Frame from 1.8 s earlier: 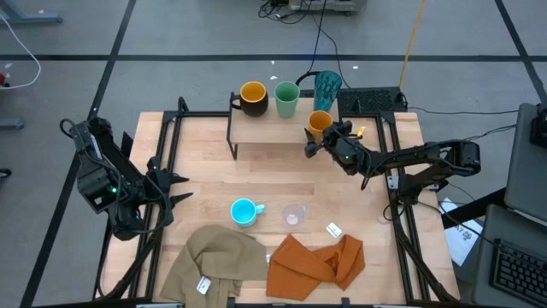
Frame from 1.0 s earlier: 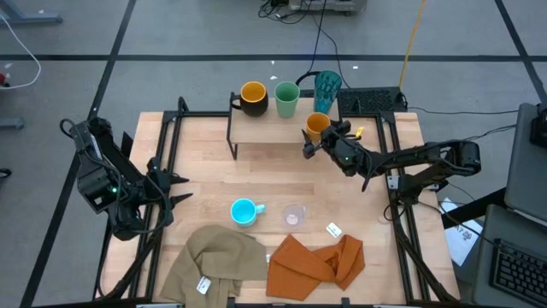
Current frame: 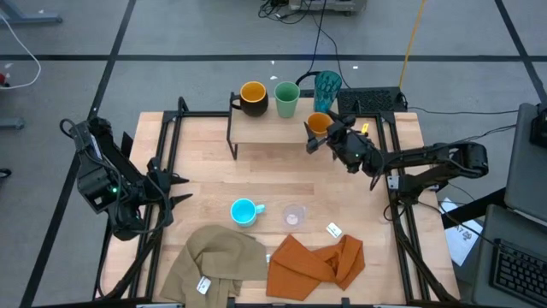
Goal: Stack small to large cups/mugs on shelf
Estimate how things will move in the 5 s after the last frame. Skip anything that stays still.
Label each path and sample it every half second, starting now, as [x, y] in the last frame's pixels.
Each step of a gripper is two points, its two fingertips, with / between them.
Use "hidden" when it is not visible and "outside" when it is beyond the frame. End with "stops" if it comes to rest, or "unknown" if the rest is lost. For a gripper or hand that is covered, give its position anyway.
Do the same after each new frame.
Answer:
robot's left gripper: [190, 181]/[193, 194] [191, 182]/[194, 196] [192, 181]/[195, 194] [197, 181]/[201, 195] [221, 194]/[222, 207] [229, 196]/[229, 209] [238, 209]/[238, 221] [242, 212]/[241, 224] [245, 216]/[244, 228] stops
robot's right gripper: [305, 121]/[325, 109] [303, 113]/[324, 99] [306, 146]/[322, 123] [310, 199]/[314, 174] [305, 203]/[309, 179] [307, 190]/[308, 188] stops

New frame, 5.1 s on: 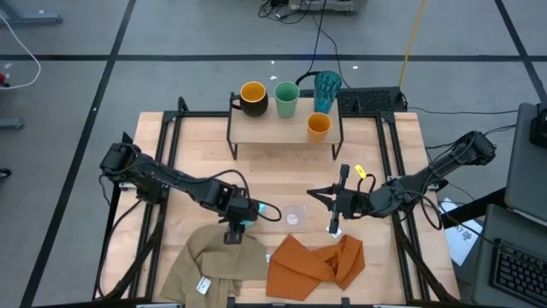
light blue mug: [245, 212] [245, 211] [247, 213] [248, 214] [251, 194] [257, 169] [271, 146] [279, 133] [282, 126] [283, 127] [282, 122]
robot's left gripper: [246, 217]/[245, 229] [246, 218]/[245, 227] [246, 223]/[246, 224] [242, 224]/[242, 224] [241, 210]/[241, 210] [252, 179]/[252, 179] [265, 150]/[265, 151] [274, 140]/[274, 140] [276, 133]/[276, 133] stops
robot's right gripper: [307, 191]/[307, 191] [307, 191]/[307, 191] [307, 191]/[307, 191] [307, 191]/[307, 191] [311, 188]/[311, 188] [313, 187]/[313, 187] [318, 184]/[318, 184] stops

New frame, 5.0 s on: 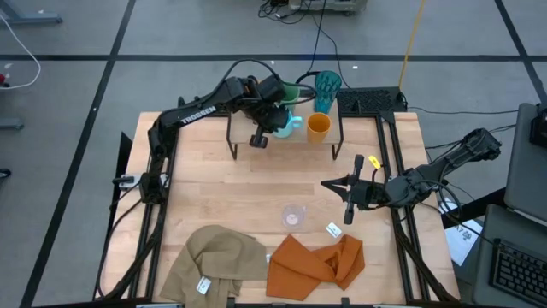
robot's left gripper: [277, 131]/[277, 131] [279, 126]/[279, 129] [279, 125]/[278, 128] [279, 125]/[278, 129] [278, 121]/[276, 134] [221, 126]/[221, 140] [176, 161]/[177, 168] [189, 180]/[189, 186] [199, 204]/[197, 210] [206, 198]/[204, 204] [208, 186]/[207, 192]
robot's right gripper: [321, 182]/[321, 182] [321, 183]/[321, 183] [321, 183]/[321, 183] [321, 183]/[321, 183] [321, 183]/[321, 183] [321, 183]/[321, 183] [320, 184]/[322, 177] [312, 180]/[317, 165] [312, 179]/[317, 164] [312, 178]/[317, 164] [305, 187]/[307, 173]

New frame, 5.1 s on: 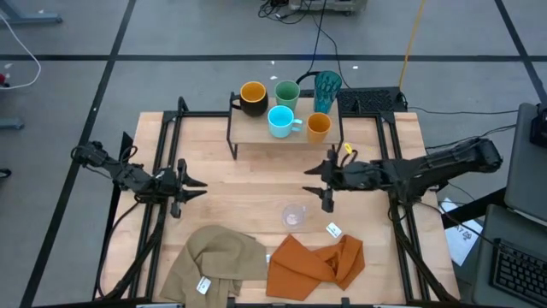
clear plastic cup: [293, 216] [293, 216] [293, 216] [293, 216] [293, 216] [293, 217] [293, 219] [277, 206] [260, 191] [244, 178] [241, 170]
robot's right gripper: [302, 187]/[304, 173] [288, 211]/[287, 198] [292, 211]/[291, 199] [291, 210]/[290, 198] [289, 212]/[289, 201] [288, 213]/[288, 203] [288, 208]/[288, 207] [273, 197]/[273, 197] [259, 154]/[259, 154] [244, 160]/[244, 160] [243, 163]/[243, 163]

